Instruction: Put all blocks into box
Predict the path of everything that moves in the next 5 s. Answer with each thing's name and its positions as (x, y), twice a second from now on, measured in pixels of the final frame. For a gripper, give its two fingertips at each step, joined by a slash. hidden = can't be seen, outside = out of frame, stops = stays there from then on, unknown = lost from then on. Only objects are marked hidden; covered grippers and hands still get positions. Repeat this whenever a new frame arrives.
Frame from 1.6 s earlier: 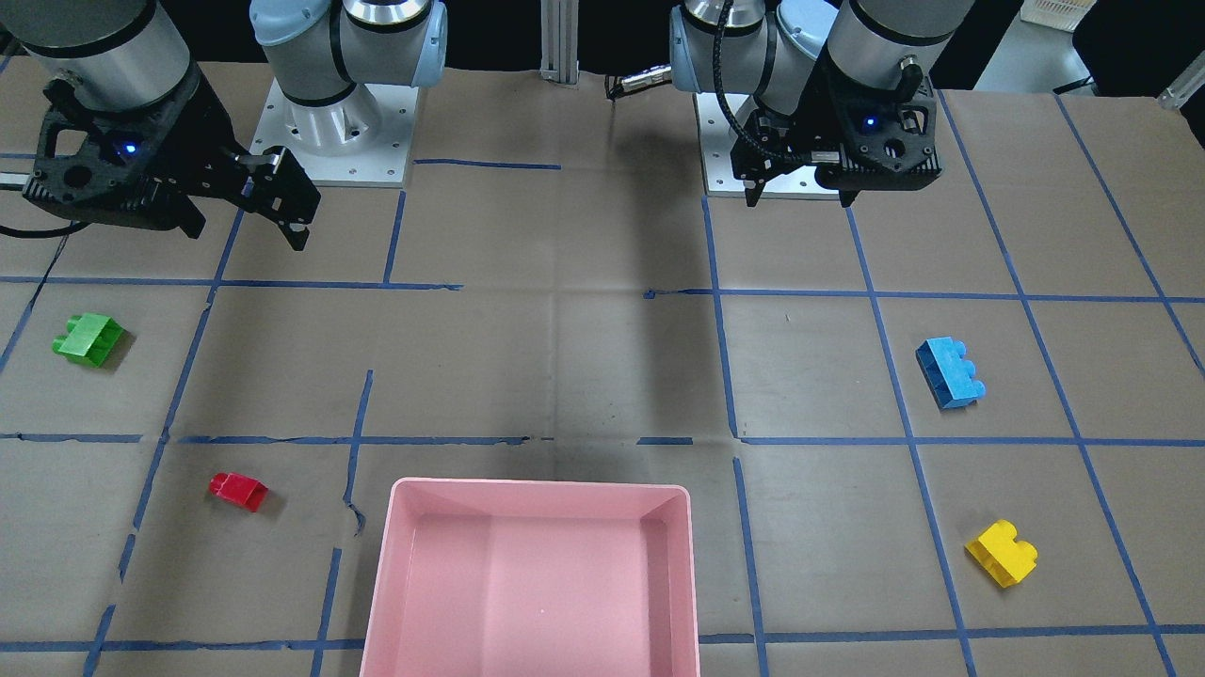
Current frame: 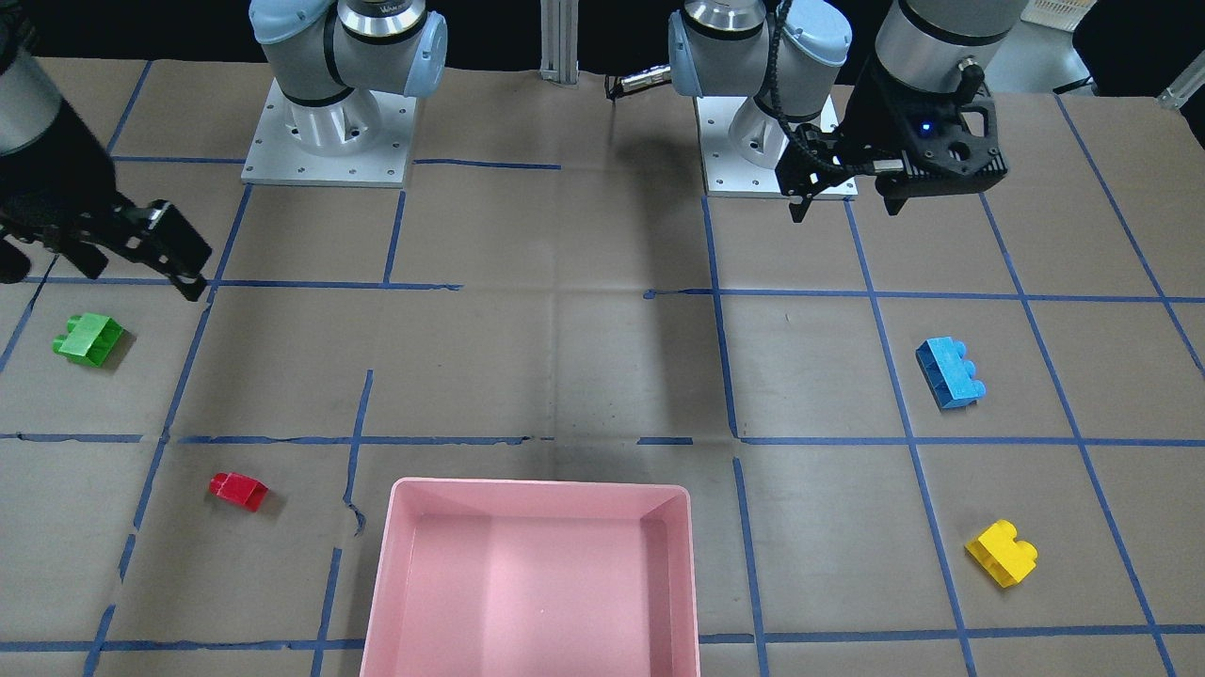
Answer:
green block: (88, 340) (88, 340) (88, 340) (88, 340) (88, 340) (88, 340) (88, 340) (88, 340) (88, 340) (61, 341) (34, 342)
blue block: (951, 372) (951, 372) (951, 372) (951, 372) (951, 372) (951, 372) (951, 372) (951, 372) (951, 372) (924, 392) (897, 412)
robot's left gripper: (885, 210)/(799, 217) (1001, 209)/(923, 222) (1070, 286)/(1010, 301) (1088, 354)/(1029, 365) (1043, 388)/(988, 401) (1006, 388)/(952, 401) (992, 380)/(939, 393) (982, 379)/(930, 391) (974, 383)/(930, 394) (964, 373)/(929, 381) (977, 375)/(941, 384)
robot's right gripper: (196, 292)/(103, 272) (4, 293)/outside outside outside (45, 308)/outside (84, 334)/(32, 312) (108, 337)/(57, 317) (108, 344)/(57, 323) (107, 345)/(55, 325) (101, 346)/(58, 329) (79, 350)/(43, 337)

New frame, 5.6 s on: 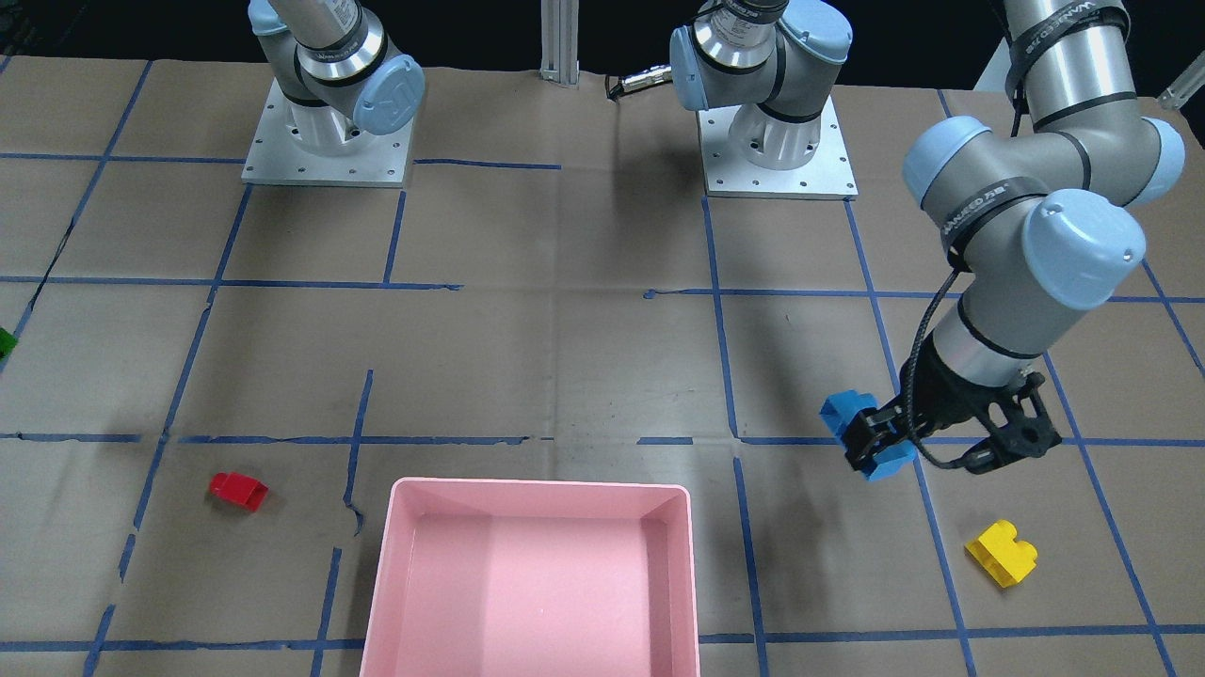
green block: (2, 342) (28, 375) (55, 407) (90, 441) (176, 483) (339, 550) (455, 592) (505, 601) (522, 601) stops
blue block: (866, 434) (768, 502) (669, 569) (591, 624) stops
yellow block: (1002, 553) (1002, 553) (1002, 553) (1002, 553) (1002, 553) (1002, 553) (1002, 553) (1002, 553) (1002, 553) (1002, 553) (906, 560)
robot's left gripper: (892, 449)/(851, 463) (714, 557)/(672, 584) (610, 586)/(561, 621) (640, 576)/(570, 617) (841, 535)/(770, 557) (1016, 494)/(962, 525) (1054, 516)/(1014, 561) (1040, 524)/(1002, 570) (1023, 528)/(988, 570) (1015, 538)/(991, 567) (984, 540)/(962, 574)
robot's right gripper: outside outside (38, 390)/outside (130, 440)/(67, 434) (205, 467)/(142, 460) (360, 541)/(296, 539) (493, 576)/(435, 574) (546, 580)/(477, 579) (513, 586)/(426, 583) (345, 576)/(244, 570) (175, 529)/(71, 526)

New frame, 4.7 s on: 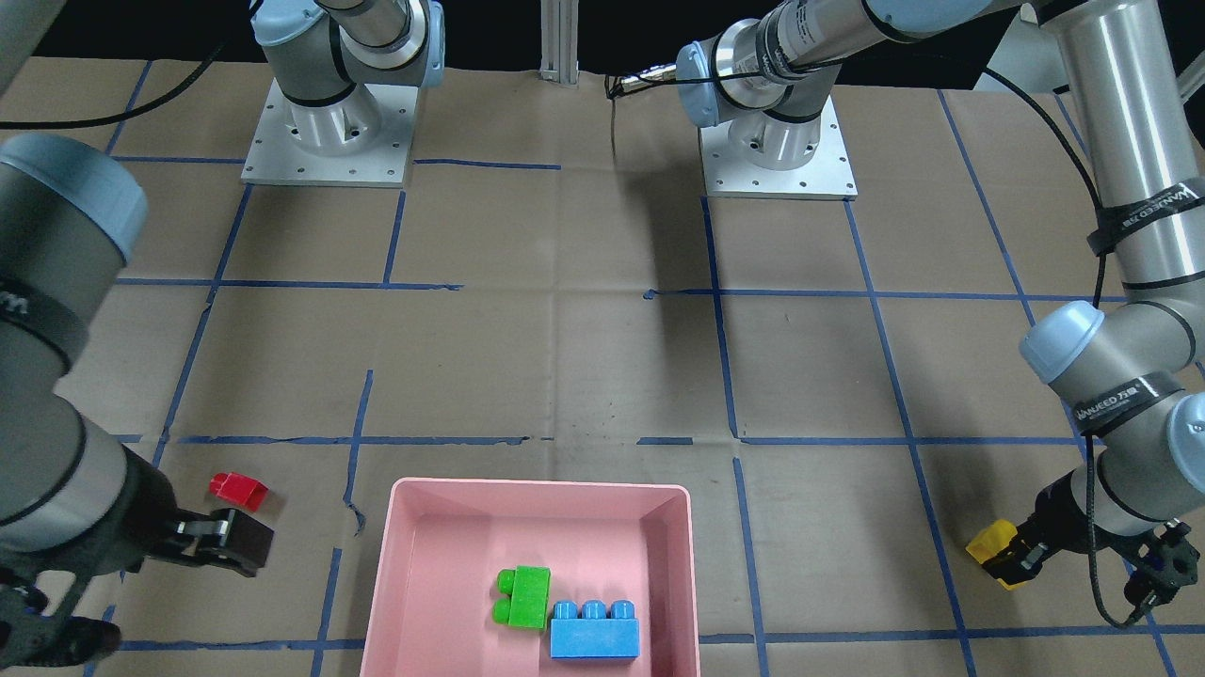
yellow block: (1002, 553) (840, 566) (678, 578) (546, 595) (528, 628) (512, 656) stops
red block: (237, 491) (237, 491) (237, 491) (237, 491) (237, 491) (237, 491) (236, 495) (236, 499) (252, 519) (276, 547) (300, 574)
robot's left gripper: (1013, 540)/(989, 569) (921, 542)/(900, 580) (702, 545)/(684, 593) (555, 566)/(534, 618) (576, 561)/(538, 634) (744, 573)/(684, 622) (866, 560)/(787, 577) (893, 492)/(808, 495) (837, 379)/(749, 379) (818, 298)/(726, 294) (830, 273)/(738, 270)
robot's right gripper: (257, 563)/(152, 558) (156, 507)/(53, 512) (171, 475)/(77, 500) (212, 453)/(134, 497) (245, 457)/(178, 506) (260, 456)/(195, 504) (253, 467)/(206, 502) (241, 481)/(215, 499) (218, 493)/(190, 512) (136, 517)/(98, 534) (222, 542)/(182, 551)

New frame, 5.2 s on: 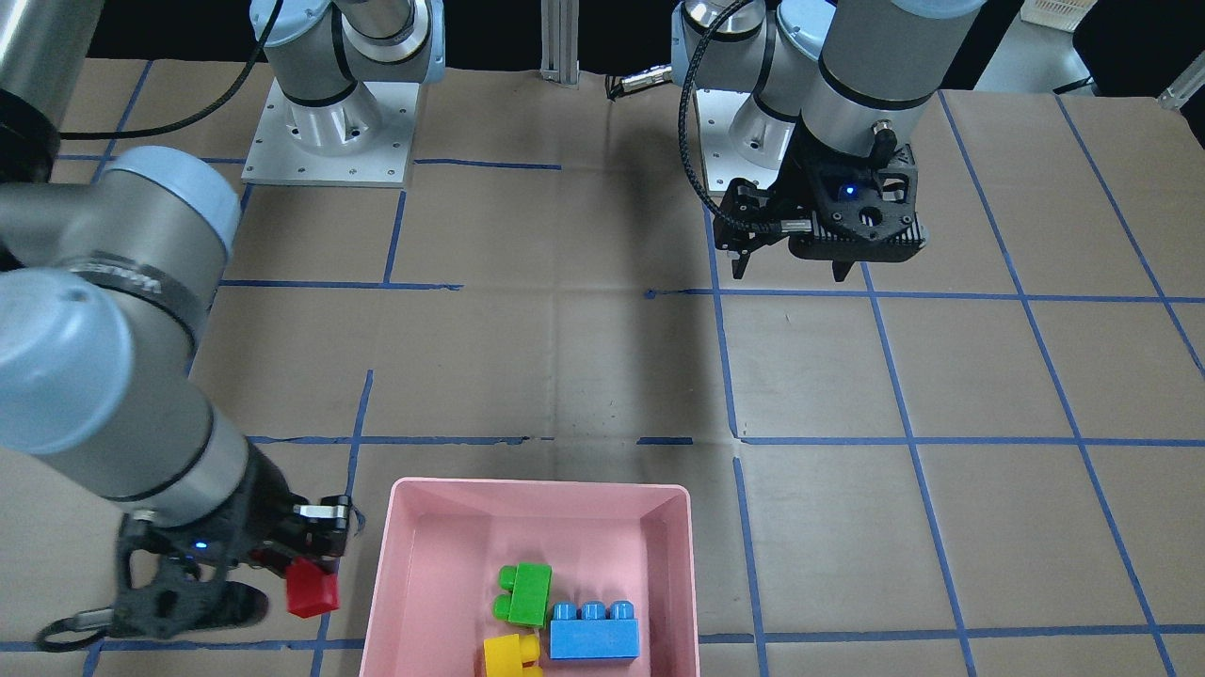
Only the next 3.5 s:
red block: (311, 587) (364, 588) (417, 590) (441, 590) stops
robot's right gripper: (329, 560)/(291, 565) (506, 575)/(473, 577) (549, 580)/(482, 585) (495, 582)/(406, 584) (317, 525)/(218, 517) (288, 373)/(188, 362) (298, 294)/(199, 284) (300, 293)/(202, 282)

